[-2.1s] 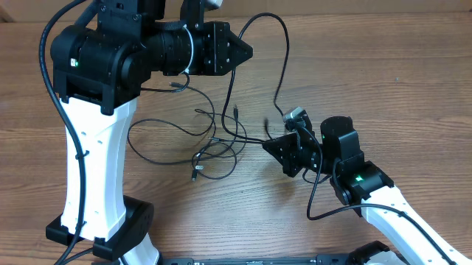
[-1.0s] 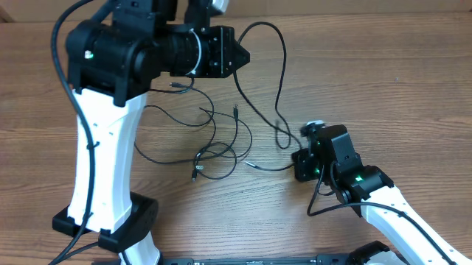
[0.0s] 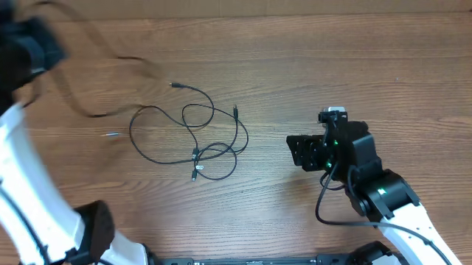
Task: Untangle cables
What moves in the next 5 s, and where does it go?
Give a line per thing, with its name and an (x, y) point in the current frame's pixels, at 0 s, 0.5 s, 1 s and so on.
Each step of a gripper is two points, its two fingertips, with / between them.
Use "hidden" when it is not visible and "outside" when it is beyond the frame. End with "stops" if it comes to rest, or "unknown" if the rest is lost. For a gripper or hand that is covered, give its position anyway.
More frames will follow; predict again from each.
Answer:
thick black cable with silver plugs: (81, 74) (63, 124) (51, 142) (43, 139) (40, 135) (49, 137) (38, 155) stops
left gripper: (53, 43)/(56, 50) (16, 65)/(17, 71) outside outside outside outside (85, 22)/(94, 44) (161, 29)/(163, 62) (168, 77)/(169, 108) (179, 112)/(181, 140) (188, 115)/(192, 141)
right gripper: (287, 138)/(290, 147) (287, 139)/(290, 149) (287, 140)/(290, 150) (287, 141)/(290, 151) (288, 142)/(291, 152) (288, 142)/(291, 152) (288, 144)/(291, 157) (284, 147)/(291, 169) stops

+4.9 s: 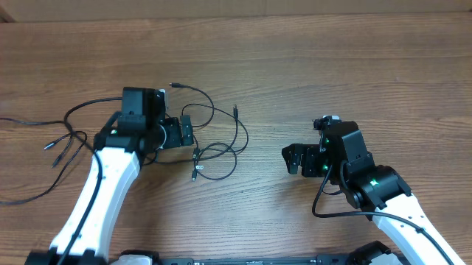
left gripper: (187, 117)/(191, 144) (190, 107)/(198, 129) (187, 109)/(194, 128) (177, 122)/(180, 134) (151, 115)/(154, 138) (129, 101)/(138, 126) (148, 107)/(149, 137) (180, 125)/(158, 162) (195, 135)/(163, 173) (194, 140)/(167, 172) (190, 145)/(175, 165)

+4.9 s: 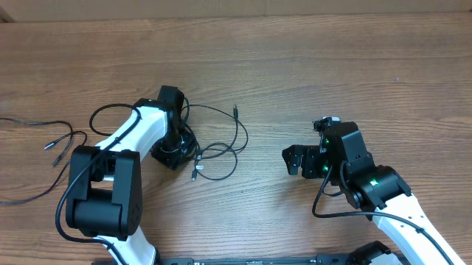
long thin black cable: (186, 138) (189, 141) (184, 136) (146, 140) (111, 144) (112, 147) (114, 156) stops
left gripper: (190, 146)/(175, 165) (188, 144)/(174, 164) (160, 129)/(150, 142) outside outside outside (35, 49)/(59, 71) (159, 74)/(164, 105) (192, 102)/(193, 129) (225, 119)/(219, 145) (230, 133)/(222, 157)

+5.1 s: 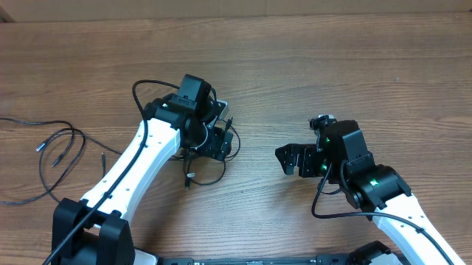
long thin black cable: (114, 156) (114, 156) (114, 156) (114, 156) (114, 156) (114, 156) (114, 156) (114, 156) (114, 156) (108, 153) (90, 144)
thin black cable with white tag: (206, 146) (206, 146) (206, 144) (174, 105) (168, 109) (168, 109) (168, 109) (168, 109) (168, 109) (151, 103) (100, 85)
left gripper: (230, 135)/(222, 159) (240, 152)/(225, 170) (233, 149)/(223, 160) (184, 63)/(178, 76) (31, 35)/(46, 60) (106, 50)/(117, 75) (167, 72)/(171, 102) (212, 125)/(204, 149) (218, 148)/(208, 167) (167, 131)/(163, 144) (34, 84)/(40, 94)

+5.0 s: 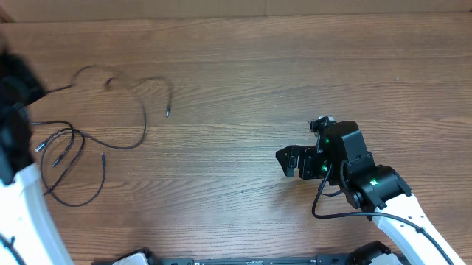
thin black cable with white tag: (100, 85) (81, 103) (90, 107) (96, 127) (96, 127) (96, 127) (96, 127) (70, 129) (50, 143) (33, 155) (33, 155)
left gripper: (34, 84)/(40, 94) (12, 91)/(19, 102) (3, 79)/(12, 93) (65, 51)/(82, 74) (129, 65)/(139, 87) (150, 83)/(155, 103) (144, 88)/(147, 99) (86, 85)/(83, 97) (85, 63)/(92, 81) (89, 48)/(100, 72) (107, 58)/(101, 90)

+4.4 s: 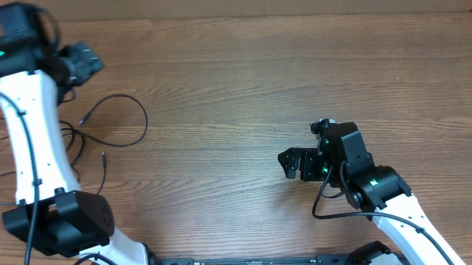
left gripper: (85, 46)/(100, 68) (103, 56)/(101, 87) (122, 67)/(101, 106) (131, 74)/(101, 120) (105, 69)/(98, 118) (85, 69)/(94, 118) (81, 78)/(91, 119) (78, 80)/(87, 119) (82, 89)/(89, 123) (87, 101)/(90, 122) (88, 107)/(90, 119)

